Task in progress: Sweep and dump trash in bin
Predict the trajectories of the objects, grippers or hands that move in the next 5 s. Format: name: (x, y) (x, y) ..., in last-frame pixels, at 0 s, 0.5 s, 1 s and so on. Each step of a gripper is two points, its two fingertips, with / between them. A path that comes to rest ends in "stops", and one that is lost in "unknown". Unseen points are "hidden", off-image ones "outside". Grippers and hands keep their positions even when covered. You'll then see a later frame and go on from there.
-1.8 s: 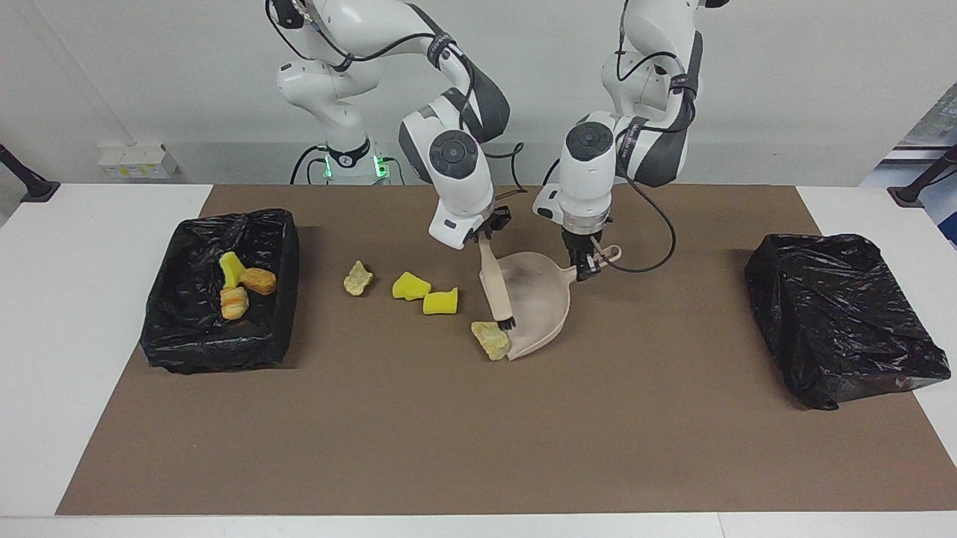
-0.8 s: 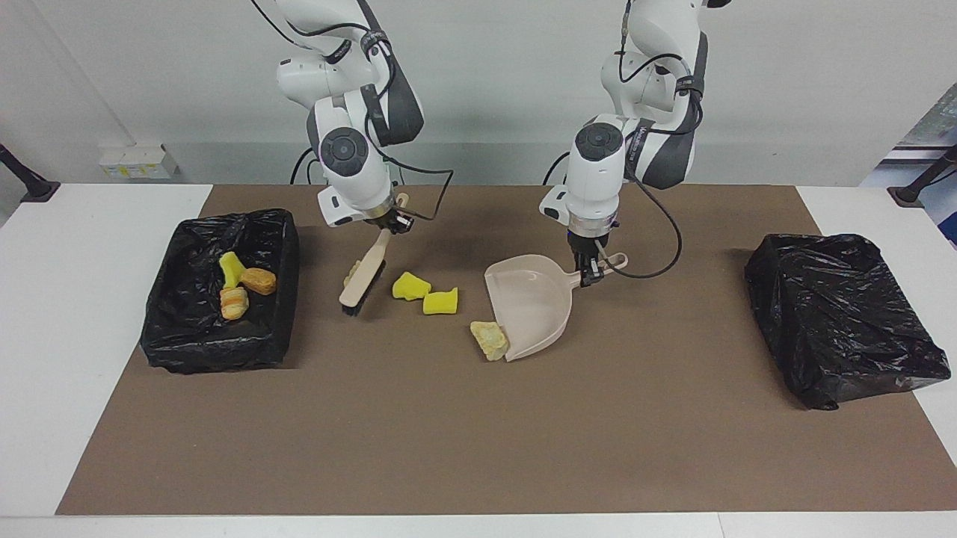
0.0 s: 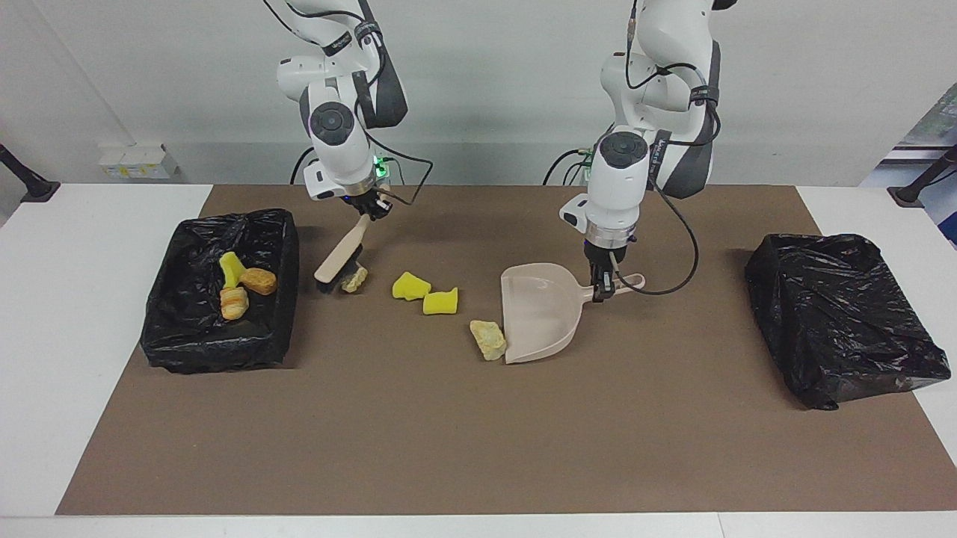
beige hand brush: (344, 248) (340, 244) (367, 255) (401, 268) (448, 285) (501, 289) (527, 273) (487, 266) (472, 270) (506, 246) (534, 216)
beige dustpan: (547, 309) (549, 312) (551, 312) (553, 311) (553, 311) (554, 311) (557, 310) (568, 307) (616, 295) (731, 281) (843, 272)
yellow sponge piece: (410, 287) (410, 287) (423, 288) (441, 290) (478, 286) (529, 286) (558, 282) (564, 282) (609, 270) (714, 253) (814, 244)
yellow sponge piece: (440, 302) (440, 302) (450, 304) (463, 306) (502, 306) (553, 313) (571, 310) (578, 311) (625, 297) (744, 276) (856, 261)
small pastry piece: (354, 278) (356, 278) (380, 284) (410, 292) (462, 309) (523, 311) (549, 304) (546, 305) (592, 293) (710, 279) (822, 271)
larger pastry piece: (487, 339) (489, 339) (489, 339) (489, 339) (498, 340) (529, 340) (548, 336) (553, 334) (602, 322) (734, 307) (859, 296)
robot's left gripper: (595, 290)/(598, 302) (597, 298)/(599, 310) (599, 297)/(601, 309) (602, 296)/(605, 308) (602, 296)/(605, 308) (602, 296)/(605, 308) (606, 297)/(608, 309) (619, 300)/(620, 312) (669, 287)/(671, 299) (793, 253)/(803, 264) (905, 231)/(922, 241)
robot's right gripper: (365, 213)/(373, 217) (358, 206)/(367, 210) (374, 219)/(383, 222) (416, 229)/(425, 232) (461, 250)/(471, 252) (513, 252)/(523, 254) (532, 234)/(543, 233) (480, 223)/(490, 223) (465, 229)/(475, 229) (503, 208)/(513, 207) (523, 188)/(532, 187)

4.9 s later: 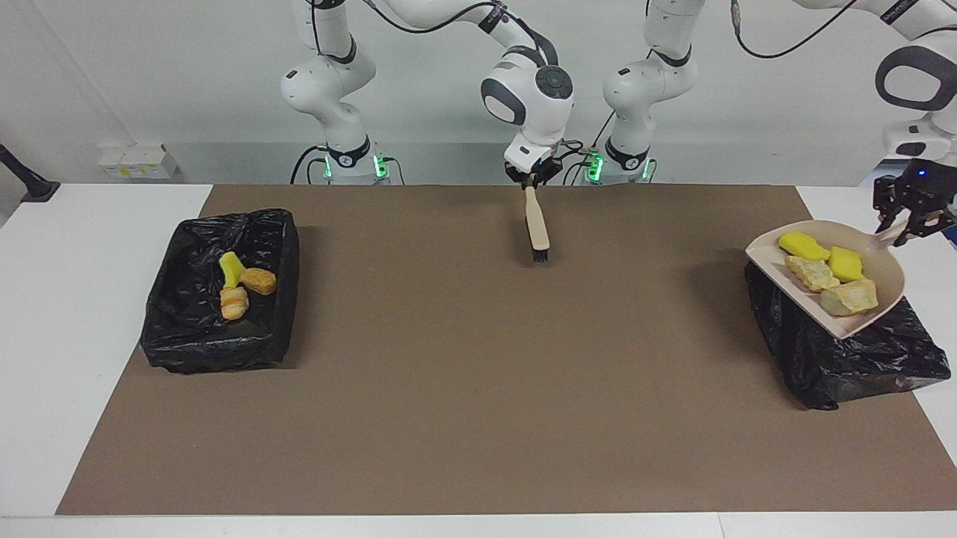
beige dustpan: (831, 273) (883, 267) (900, 267) (912, 266) (929, 269) (944, 269) (886, 281) (726, 296) (608, 321) (546, 337) (528, 354)
yellow sponge piece: (803, 245) (852, 239) (868, 242) (865, 247) (845, 268) (857, 272) hidden (857, 272) stops
yellow sponge piece: (845, 263) (895, 256) (912, 256) (897, 271) (865, 299) (869, 303) hidden (869, 303) stops
small pastry piece: (812, 272) (856, 268) (871, 270) (826, 297) (818, 300) stops
larger pastry piece: (849, 297) (895, 291) (910, 291) (867, 309) (841, 323) (825, 329) stops
robot's left gripper: (886, 233)/(901, 243) (944, 224)/outside outside outside outside outside (948, 223)/outside (789, 252)/(798, 265) (644, 273)/(655, 282) (558, 280)/(572, 285) (525, 299)/(540, 300)
robot's right gripper: (524, 188)/(533, 187) (518, 193)/(527, 193) (502, 204)/(538, 205) (438, 232)/(480, 229) (371, 237)/(417, 229) (318, 244)/(366, 234) (252, 240)/(303, 233) (194, 214)/(247, 212) (203, 206)/(255, 209) (208, 208)/(262, 211) (214, 209)/(267, 211)

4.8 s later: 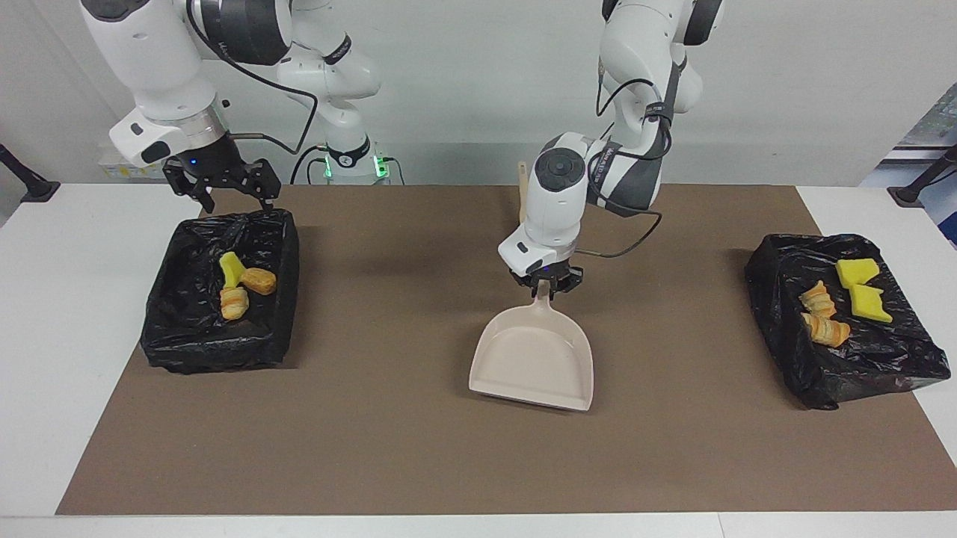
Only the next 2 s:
robot's left gripper: (535, 295)/(549, 297) (515, 305)/(529, 305) (512, 306)/(546, 307) (590, 283)/(640, 286) (699, 232)/(754, 237)

